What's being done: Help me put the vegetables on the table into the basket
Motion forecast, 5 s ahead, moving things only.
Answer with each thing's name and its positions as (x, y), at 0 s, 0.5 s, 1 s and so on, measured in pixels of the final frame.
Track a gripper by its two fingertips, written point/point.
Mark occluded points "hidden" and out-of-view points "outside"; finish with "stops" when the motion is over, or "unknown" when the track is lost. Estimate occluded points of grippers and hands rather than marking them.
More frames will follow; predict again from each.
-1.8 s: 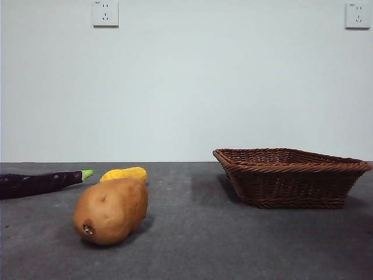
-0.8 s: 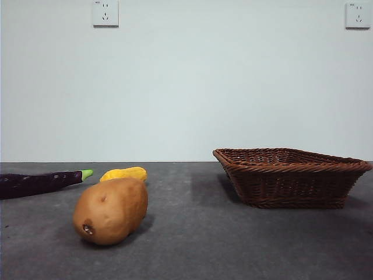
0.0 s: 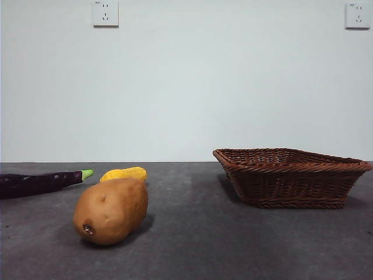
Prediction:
brown wicker basket: (292, 178) (292, 178) (292, 178) (292, 178) (291, 174) (301, 116) (309, 70) (310, 64) (312, 70) (303, 75) (297, 80)
yellow corn cob: (124, 177) (124, 177) (124, 177) (124, 177) (124, 177) (124, 177) (124, 177) (124, 177) (143, 134) (198, 74) (242, 67)
left gripper: outside (0, 62)/(30, 57) (0, 101)/(29, 97) (0, 108)/(32, 104) (0, 108)/(35, 103) (65, 102)/(88, 95) (106, 150)/(143, 146) (107, 175)/(148, 175) (128, 130)/(159, 132) (182, 72)/(212, 68) (217, 58)/(258, 32)
right gripper: outside outside (314, 125)/(363, 137) (306, 153)/(334, 156) (311, 159)/(321, 159) (333, 98)/(337, 98) (353, 48)/(358, 48) (357, 42)/(361, 42) (357, 46)/(362, 46) (339, 52)/(344, 51) (326, 56)/(330, 55)

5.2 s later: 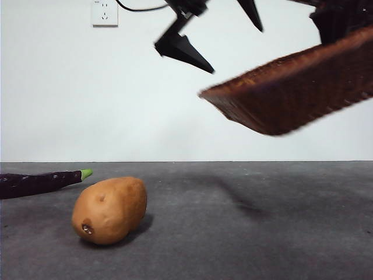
brown wicker basket: (300, 82) (303, 85) (305, 87) (305, 87) (300, 83) (279, 73) (258, 69) (268, 84) (279, 89) stops
yellow corn cob: (245, 91) (252, 95) (255, 97) (255, 97) (250, 91) hidden hidden (208, 96) (221, 101) stops
brown potato: (110, 211) (110, 211) (110, 211) (105, 211) (139, 99) hidden (239, 45) (239, 86) (254, 91) stops
purple eggplant: (38, 183) (38, 183) (38, 183) (38, 183) (38, 183) (38, 183) (38, 183) (38, 183) (38, 183) (39, 183) (46, 174)
left gripper: (213, 72)/(262, 32) (122, 22)/(162, 35) (81, 105)/(135, 122) (80, 197)/(135, 205) (114, 103)/(166, 99) outside (214, 47)/(273, 29) outside (10, 162)/(48, 172) (8, 184)/(47, 190) (26, 176)/(48, 181)
right gripper: (329, 57)/(333, 56) (336, 62)/(341, 61) (339, 66)/(344, 64) (339, 66)/(344, 65) (334, 62)/(339, 61) (310, 54)/(314, 53) (284, 46)/(288, 45) (292, 63)/(296, 61) (303, 69)/(308, 68) stops

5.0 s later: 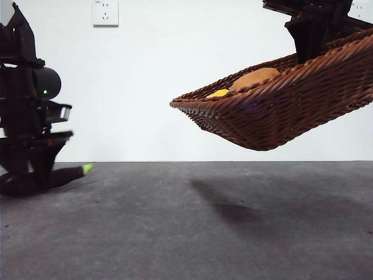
brown wicker basket: (280, 90) (279, 89) (250, 63) (247, 62) (281, 132) (291, 173) (291, 178) stops
yellow corn cob: (223, 101) (222, 101) hidden hidden (241, 137) (244, 162) (244, 166) stops
brown potato: (256, 92) (255, 92) hidden hidden (259, 138) (267, 167) (268, 171) stops
purple eggplant: (43, 180) (133, 33) (186, 29) hidden hidden hidden hidden hidden hidden hidden hidden
left gripper: (22, 182)/(44, 188) (109, 36)/(141, 32) (166, 38)/(199, 21) (182, 31)/(229, 4) outside outside outside outside outside outside outside
right gripper: (305, 70)/(309, 69) (304, 69)/(308, 68) (280, 50)/(285, 49) (277, 50)/(282, 49) (306, 116)/(311, 116) (313, 162)/(318, 162) (305, 165)/(350, 166) outside outside outside outside

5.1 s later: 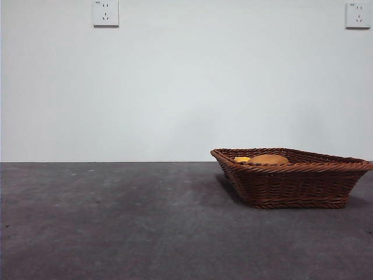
right gripper: outside outside (338, 21)/(372, 23) (340, 17)/(372, 19) (353, 11)/(372, 13) outside outside outside outside outside outside

